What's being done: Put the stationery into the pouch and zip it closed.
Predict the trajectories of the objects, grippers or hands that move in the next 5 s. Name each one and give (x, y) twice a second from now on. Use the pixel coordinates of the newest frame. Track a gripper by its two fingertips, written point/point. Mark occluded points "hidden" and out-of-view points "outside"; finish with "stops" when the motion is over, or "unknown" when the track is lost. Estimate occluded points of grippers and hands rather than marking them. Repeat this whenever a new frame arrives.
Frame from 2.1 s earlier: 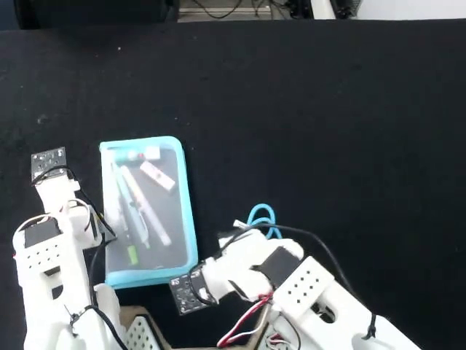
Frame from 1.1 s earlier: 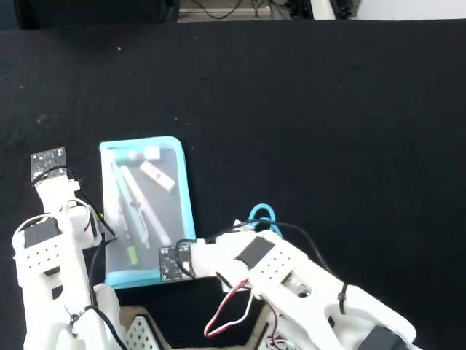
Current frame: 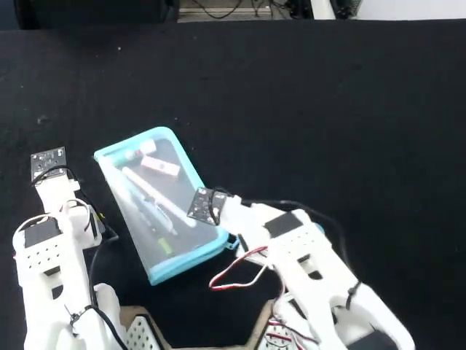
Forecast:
clear pouch with blue zipper trim: (161, 203) (161, 203) (154, 190) (156, 163) (164, 149) (162, 144) (163, 146) (158, 154) (138, 149) (149, 159) (157, 164)
left gripper: (82, 213)/(96, 213) (82, 213)/(96, 213) (76, 202)/(96, 201) (82, 188)/(111, 189) (79, 184)/(110, 187) (76, 188)/(109, 191) (86, 185)/(123, 191) (101, 169)/(137, 178) (100, 159)/(137, 166) (76, 140)/(113, 138) (64, 172)/(101, 168)
right gripper: (238, 244)/(242, 237) (234, 239)/(239, 232) (225, 200)/(231, 192) (217, 154)/(223, 147) (215, 129)/(222, 123) (214, 123)/(222, 117) (214, 121)/(222, 114) (203, 146)/(210, 138) (171, 184)/(178, 174) (149, 187)/(155, 178) (154, 174)/(160, 164)

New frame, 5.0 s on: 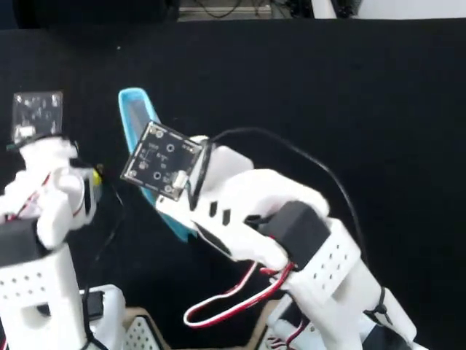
clear pouch with blue zipper trim: (157, 164) (156, 164) (156, 164) (156, 164) (142, 157) (143, 156) (138, 149) (132, 144) (153, 150) (163, 154) (168, 156)
left gripper: (64, 172)/(101, 168) (91, 190)/(131, 196) (118, 207)/(160, 225) (130, 193)/(175, 215) (100, 184)/(149, 190) (111, 179)/(152, 189) (109, 178)/(127, 183) (112, 181)/(122, 186) (130, 186)/(142, 194) (140, 189)/(150, 199) (144, 190)/(155, 203)
right gripper: (154, 174)/(160, 164) (154, 173)/(160, 163) (154, 172)/(160, 163) (154, 172)/(160, 163) (154, 171)/(160, 162) (154, 172)/(160, 162) (154, 169)/(160, 159) (158, 159)/(165, 149) (183, 164)/(191, 153) (196, 171)/(204, 159) (207, 165)/(215, 156)

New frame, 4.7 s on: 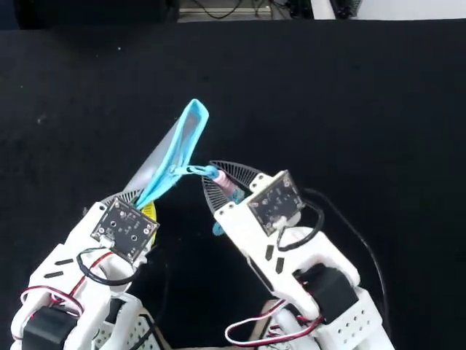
right gripper: (202, 174)/(210, 161) (211, 159)/(219, 153) (219, 151)/(227, 145) (218, 152)/(226, 146) (207, 170)/(219, 160) (196, 178)/(215, 160) (187, 191)/(213, 162) (173, 190)/(197, 155) (181, 180)/(209, 142) (187, 168)/(213, 141) (191, 160)/(214, 141)

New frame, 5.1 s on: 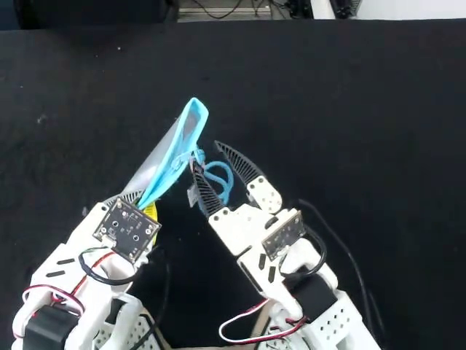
right gripper: (191, 159)/(215, 141) (190, 160)/(214, 138) (189, 161)/(214, 137) (188, 163)/(212, 138) (187, 164)/(211, 138) (186, 165)/(210, 137) (185, 166)/(207, 138) (186, 165)/(208, 135) (187, 162)/(204, 142) (191, 160)/(202, 147) (196, 159)/(204, 147)

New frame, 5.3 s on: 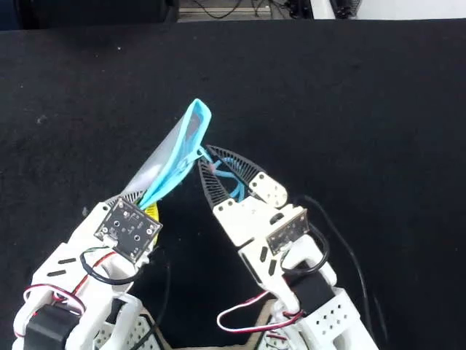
left gripper: (146, 190)/(156, 203) (147, 190)/(157, 203) (147, 190)/(157, 199) (147, 190)/(156, 200) (148, 185)/(167, 197) (150, 178)/(177, 193) (154, 168)/(185, 186) (159, 158)/(193, 179) (161, 154)/(186, 169) (164, 158)/(179, 167) (169, 165)/(183, 177)
right gripper: (199, 157)/(206, 145) (202, 154)/(210, 141) (208, 137)/(216, 124) (211, 139)/(219, 127) (206, 142)/(213, 132) (201, 145)/(208, 136) (200, 146)/(208, 137) (200, 147)/(208, 138) (199, 148)/(207, 140) (198, 150)/(207, 142) (202, 154)/(211, 146)

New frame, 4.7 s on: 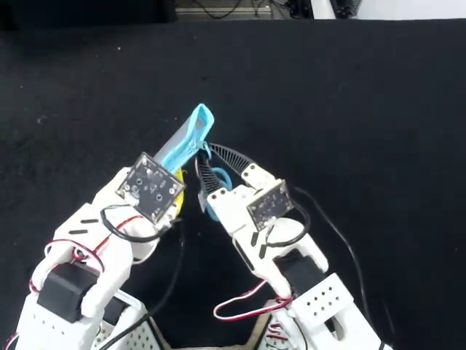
clear pouch with blue zipper trim: (175, 154) (180, 159) (181, 159) (182, 159) (182, 159) (181, 159) (183, 159) (185, 159) stops
left gripper: (167, 160)/(181, 169) (170, 169)/(184, 182) (172, 171)/(186, 184) (173, 171)/(186, 185) (173, 171)/(186, 185) (173, 171)/(186, 185) (175, 171)/(187, 185) (176, 171)/(188, 185) stops
right gripper: (199, 151)/(208, 143) (205, 157)/(213, 148) (207, 157)/(214, 149) (211, 157)/(218, 145) (211, 156)/(217, 144) (211, 155)/(217, 143) (215, 153)/(222, 140) (218, 153)/(224, 140) (219, 153)/(225, 140) (218, 147)/(223, 134) (225, 142)/(231, 128)

